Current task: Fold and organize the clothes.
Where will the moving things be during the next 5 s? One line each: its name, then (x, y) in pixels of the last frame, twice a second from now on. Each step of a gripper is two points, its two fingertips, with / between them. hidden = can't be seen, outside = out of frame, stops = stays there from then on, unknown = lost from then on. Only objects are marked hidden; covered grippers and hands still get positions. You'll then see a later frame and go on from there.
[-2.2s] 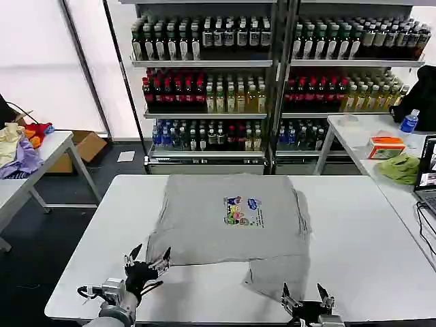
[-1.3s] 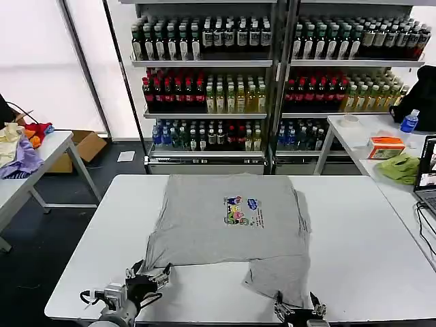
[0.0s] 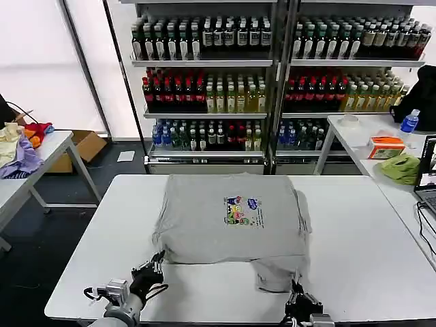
gray printed T-shirt: (234, 224) (234, 217) (234, 209) (232, 203) stops
robot's left gripper: (163, 250)/(163, 250) (161, 231)/(161, 231) (162, 214)/(162, 214) (165, 201)/(165, 201) (166, 198)/(166, 198) (155, 202)/(174, 202) (150, 205)/(171, 205) (148, 214)/(169, 214) (154, 217)/(166, 218) (162, 224)/(162, 224) (163, 227)/(163, 227)
robot's right gripper: (295, 272)/(295, 272) (300, 240)/(300, 240) (301, 211)/(301, 211) (296, 191)/(296, 191) (292, 184)/(292, 184) (279, 190)/(300, 189) (286, 194)/(308, 195) (294, 214)/(317, 216) (296, 224)/(311, 226) (302, 232)/(302, 232) (302, 234)/(302, 234)

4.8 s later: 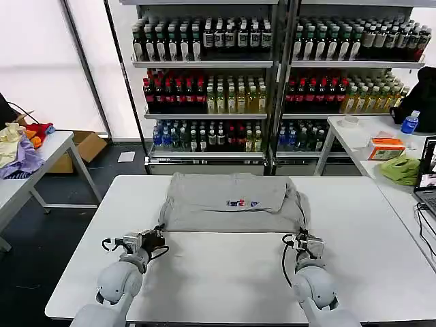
gray printed T-shirt: (233, 203) (232, 207) (234, 219) (236, 243) (238, 260) stops
robot's left gripper: (163, 227)/(163, 227) (160, 227)/(160, 227) (155, 236)/(155, 236) (157, 274)/(158, 274) (141, 292)/(169, 298) (136, 275)/(166, 278) (152, 230)/(180, 231) (159, 204)/(183, 204) (163, 193)/(186, 191) (159, 198)/(181, 198) (151, 206)/(172, 207)
robot's right gripper: (303, 234)/(303, 234) (301, 231)/(301, 231) (306, 242)/(306, 242) (317, 273)/(317, 273) (312, 293)/(342, 294) (328, 276)/(361, 282) (327, 219)/(359, 225) (285, 203)/(310, 198) (285, 193)/(307, 188) (281, 190)/(301, 187) (277, 191)/(296, 189)

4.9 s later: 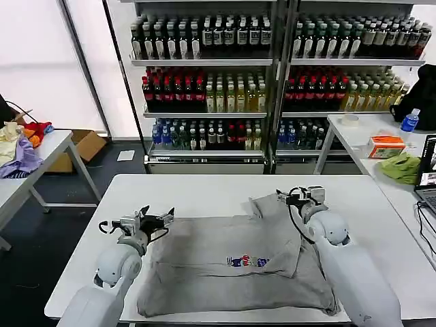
gray printed T-shirt: (238, 263) (238, 263) (238, 263) (238, 263) (238, 263) (238, 262) (238, 262) (238, 263) (239, 269) (239, 273) (239, 275)
robot's left gripper: (152, 205)/(173, 207) (149, 210)/(170, 212) (152, 216)/(172, 217) (162, 219)/(162, 219) (165, 224)/(165, 224) (171, 222)/(171, 222) (170, 214)/(170, 214) (167, 217)/(167, 217) (164, 234)/(164, 234) (164, 245)/(164, 245) (165, 250)/(165, 250)
robot's right gripper: (278, 190)/(297, 188) (275, 193)/(293, 191) (273, 197)/(291, 195) (283, 200)/(284, 200) (286, 202)/(286, 202) (286, 199)/(286, 199) (286, 189)/(286, 189) (289, 198)/(289, 198) (308, 216)/(308, 216) (314, 235)/(314, 235) (313, 248)/(313, 248)

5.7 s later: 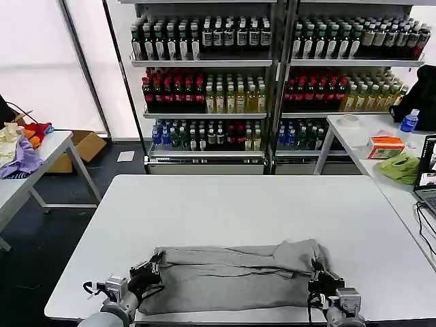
gray printed T-shirt: (238, 279) (237, 279) (237, 280) (237, 280) (236, 280) (236, 280) (236, 280) (236, 280) (237, 280) (236, 279) (163, 266)
robot's left gripper: (162, 252)/(162, 252) (162, 252)/(162, 252) (162, 252)/(162, 252) (159, 251)/(159, 251) (147, 249)/(170, 252) (141, 242)/(165, 242) (144, 255)/(167, 253) (148, 264)/(164, 262) (158, 265)/(158, 265) (157, 260)/(157, 260) (102, 243)/(102, 243)
robot's right gripper: (313, 259)/(313, 259) (312, 271)/(312, 271) (311, 272)/(312, 272) (313, 276)/(313, 276) (303, 279)/(329, 277) (311, 250)/(339, 250) (308, 233)/(337, 231) (306, 230)/(334, 228) (309, 227)/(338, 225) stops

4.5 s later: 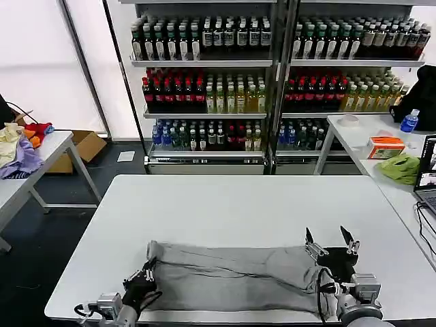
gray printed T-shirt: (236, 279) (163, 266) (139, 262) (160, 265) (167, 266) (170, 267) (173, 267) stops
robot's left gripper: (157, 260)/(157, 260) (102, 243)/(102, 243) (59, 226)/(59, 226) (115, 236)/(115, 236) (162, 242)/(162, 242) (189, 247)/(189, 247) (202, 248)/(202, 248) (200, 250)/(222, 248) (205, 239)/(226, 235) (148, 230)/(170, 226) (130, 242)/(154, 240)
robot's right gripper: (310, 227)/(339, 225) (308, 225)/(337, 223) (306, 225)/(335, 225) (305, 228)/(334, 227) (305, 233)/(334, 233) (304, 239)/(333, 239) (302, 240)/(331, 240) (300, 241)/(329, 241) (300, 241)/(329, 241) (293, 239)/(321, 238) (293, 238)/(321, 237)

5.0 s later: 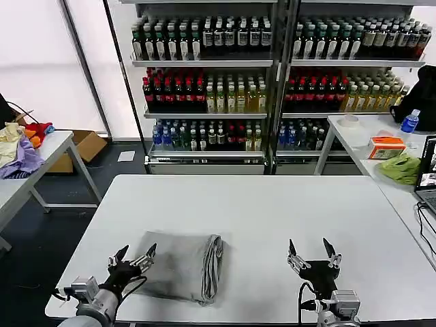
gray printed T-shirt: (174, 267) (175, 267) (176, 267) (146, 260) (116, 253) (111, 249) (124, 246) (161, 249) (182, 253) (186, 254) (186, 254)
robot's left gripper: (130, 242)/(154, 240) (133, 250)/(156, 248) (145, 256)/(147, 256) (147, 260)/(147, 260) (120, 254)/(120, 254) (44, 230)/(44, 230) (90, 230)/(90, 230) (180, 230)/(193, 232) (203, 227)/(227, 231) (184, 221)/(207, 225) (146, 219)/(171, 226)
robot's right gripper: (293, 238)/(321, 237) (294, 239)/(322, 238) (294, 238)/(323, 237) (294, 238)/(323, 237) (294, 238)/(323, 236) (289, 236)/(318, 235) (294, 238)/(322, 237) (304, 241)/(333, 242) (297, 243)/(325, 244) (272, 244)/(297, 246) (243, 238)/(266, 240)

